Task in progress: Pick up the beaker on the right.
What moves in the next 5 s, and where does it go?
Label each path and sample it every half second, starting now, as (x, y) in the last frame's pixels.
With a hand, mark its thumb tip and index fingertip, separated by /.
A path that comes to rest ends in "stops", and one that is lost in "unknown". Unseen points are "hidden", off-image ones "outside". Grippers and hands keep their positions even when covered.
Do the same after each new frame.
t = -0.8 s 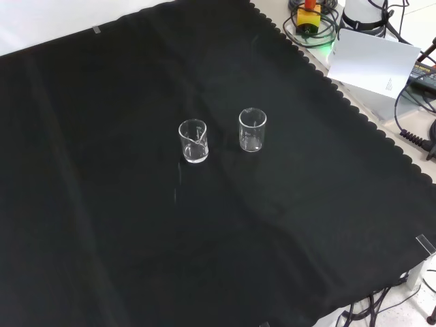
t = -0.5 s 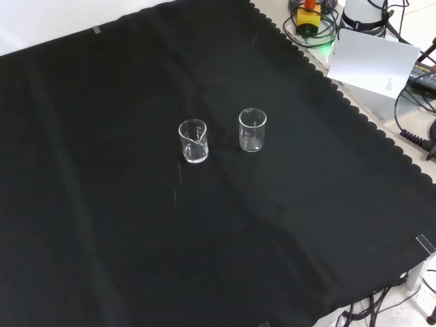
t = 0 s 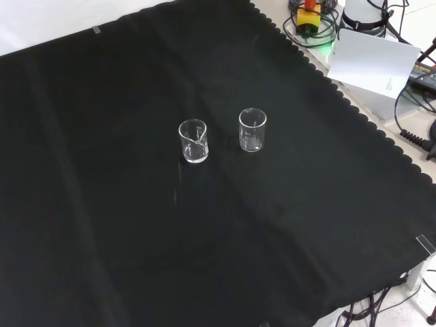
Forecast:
white five-fingered robot hand: outside outside outside (196, 33)/(149, 25) (196, 61)/(148, 55) (196, 88)/(146, 84) (211, 104)/(159, 105) (221, 119)/(168, 123) (219, 124)/(167, 130) (217, 128)/(167, 136) (216, 131)/(167, 140)

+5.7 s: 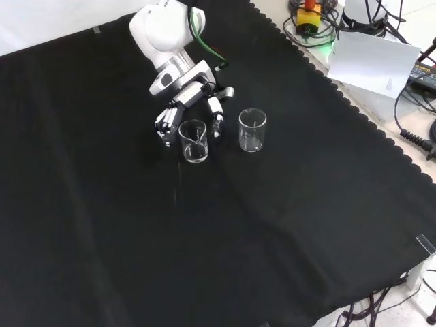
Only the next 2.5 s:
clear glass beaker: (194, 141) (194, 141) (194, 141) (191, 139) (185, 135) (182, 113)
white five-fingered robot hand: (216, 136)/(168, 144) (216, 138)/(170, 147) (215, 140)/(171, 149) (210, 138)/(170, 147) (204, 134)/(168, 141) (202, 113)/(164, 116)

